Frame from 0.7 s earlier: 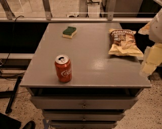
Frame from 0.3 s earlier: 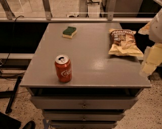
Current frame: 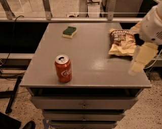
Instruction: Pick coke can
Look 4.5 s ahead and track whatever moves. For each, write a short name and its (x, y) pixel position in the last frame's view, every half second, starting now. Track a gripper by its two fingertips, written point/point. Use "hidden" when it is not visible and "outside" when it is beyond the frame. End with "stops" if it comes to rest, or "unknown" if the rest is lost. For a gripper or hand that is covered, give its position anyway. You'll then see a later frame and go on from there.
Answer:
red coke can: (64, 69) (64, 69) (64, 69) (64, 69) (64, 69) (64, 69) (64, 69) (63, 69) (65, 61) (68, 45)
robot gripper with yellow fingers: (132, 73)/(130, 30) (100, 67)/(103, 25) (86, 65)/(93, 23) (79, 68)/(87, 26) (65, 74)/(74, 35) (59, 78)/(68, 42) (58, 83)/(67, 49) (55, 77)/(61, 55) (56, 65)/(62, 48) (59, 46)/(66, 31)

